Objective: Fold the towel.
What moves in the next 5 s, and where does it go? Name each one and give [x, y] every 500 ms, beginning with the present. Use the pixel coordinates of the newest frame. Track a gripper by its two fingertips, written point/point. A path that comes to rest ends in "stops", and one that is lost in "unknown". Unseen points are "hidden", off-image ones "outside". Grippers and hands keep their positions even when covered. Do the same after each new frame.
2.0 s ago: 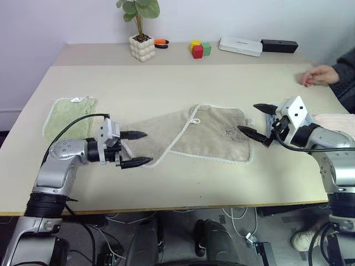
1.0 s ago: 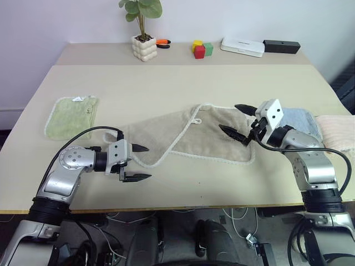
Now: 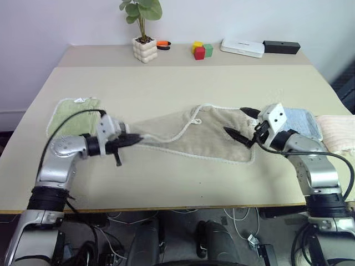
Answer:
beige towel: [188, 134] [187, 134] [185, 133] [177, 109] [163, 63] [175, 115] [175, 131] [175, 132] stops
left gripper: [142, 136]/[143, 139] [137, 125]/[139, 127] [135, 116]/[137, 118] [113, 76]/[115, 78] [72, 30]/[75, 31] [104, 105]/[106, 108] [93, 139]/[95, 141] [94, 121]/[97, 123] [105, 114]/[108, 116] [108, 115]/[110, 117] [110, 119]/[114, 121]
right gripper: [240, 109]/[223, 127] [238, 101]/[226, 106] [236, 103]/[230, 106] [235, 76]/[233, 78] [240, 48]/[238, 51] [237, 116]/[235, 119] [246, 137]/[243, 140] [252, 121]/[249, 124] [247, 110]/[245, 112] [241, 112]/[239, 115] [240, 115]/[237, 117]

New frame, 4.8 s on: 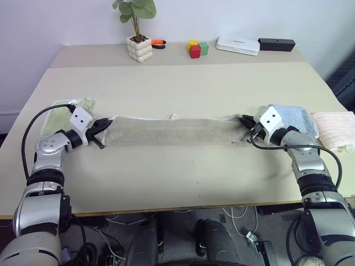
left gripper: [111, 119]/[113, 121] [110, 120]/[115, 122] [103, 107]/[118, 115] [135, 97]/[141, 101] [134, 105]/[136, 107] [122, 114]/[124, 116] [133, 110]/[139, 122] [145, 110]/[152, 129] [147, 113]/[153, 133] [143, 114]/[151, 133] [140, 113]/[149, 133]
right gripper: [240, 115]/[237, 117] [241, 114]/[237, 117] [252, 105]/[238, 117] [228, 99]/[223, 104] [232, 106]/[230, 109] [243, 114]/[241, 116] [245, 124]/[247, 131] [245, 131]/[250, 142] [244, 132]/[248, 140] [243, 132]/[244, 134] [246, 128]/[246, 130]

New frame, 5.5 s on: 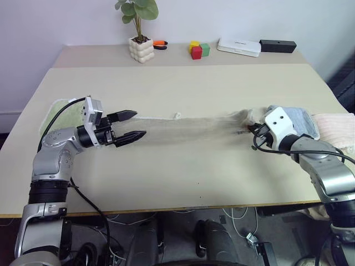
beige towel: [183, 129] [183, 130] [177, 130] [172, 129] [170, 131] [170, 132] [170, 132] stops
left gripper: [138, 112]/[147, 132] [138, 112]/[147, 131] [138, 112]/[148, 132] [138, 113]/[148, 133] [141, 108]/[151, 127] [151, 103]/[162, 121] [155, 112]/[163, 127] [152, 130]/[156, 139] [150, 148]/[150, 152] [136, 139]/[135, 144] [130, 133]/[128, 146]
right gripper: [250, 124]/[248, 126] [236, 120]/[234, 122] [208, 125]/[206, 128] [188, 132]/[186, 134] [184, 127]/[176, 140] [188, 113]/[182, 123] [194, 105]/[189, 111] [197, 101]/[188, 113] [201, 97]/[187, 115] [210, 108]/[199, 129] [210, 109]/[199, 130]

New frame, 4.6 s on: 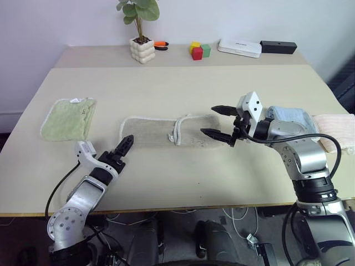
beige towel: [171, 132] [173, 132] [174, 131] [178, 130] [198, 126] [207, 129] [209, 129] [210, 129] [210, 129] [208, 130] [203, 128]
left gripper: [133, 135]/[133, 141] [129, 132]/[127, 148] [131, 126]/[130, 134] [139, 117]/[139, 120] [193, 113]/[193, 115] [225, 130]/[226, 131] [216, 124]/[222, 124] [189, 100]/[202, 99] [202, 96]/[207, 96] [204, 113]/[206, 115] [186, 106]/[196, 107]
right gripper: [211, 109]/[200, 130] [210, 109]/[199, 130] [209, 107]/[197, 128] [220, 109]/[207, 129] [241, 113]/[228, 132] [256, 114]/[240, 132] [255, 104]/[236, 118] [244, 88]/[225, 97] [224, 99]/[218, 103] [221, 115]/[218, 117] [246, 110]/[234, 110]

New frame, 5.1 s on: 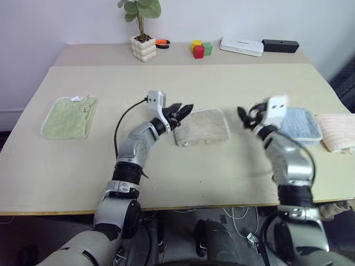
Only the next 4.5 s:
beige towel: [201, 127] [200, 127] [200, 127] [220, 106] [317, 97] [316, 108] [307, 110] [298, 116] [300, 117] [302, 118]
left gripper: [182, 103]/[194, 104] [160, 98]/[174, 108] [144, 114]/[154, 134] [149, 104]/[160, 124] [175, 96]/[184, 114] [182, 99]/[189, 118] [181, 101]/[189, 119] [182, 101]/[190, 119] [183, 101]/[191, 120] [185, 102]/[193, 120]
right gripper: [252, 108]/[238, 107] [225, 104]/[229, 110] [207, 120]/[211, 125] [229, 103]/[231, 106] [328, 96]/[326, 100] [327, 107]/[325, 110] [316, 113]/[313, 116] [309, 124]/[304, 129] [322, 124]/[312, 134] [335, 124]/[320, 139]

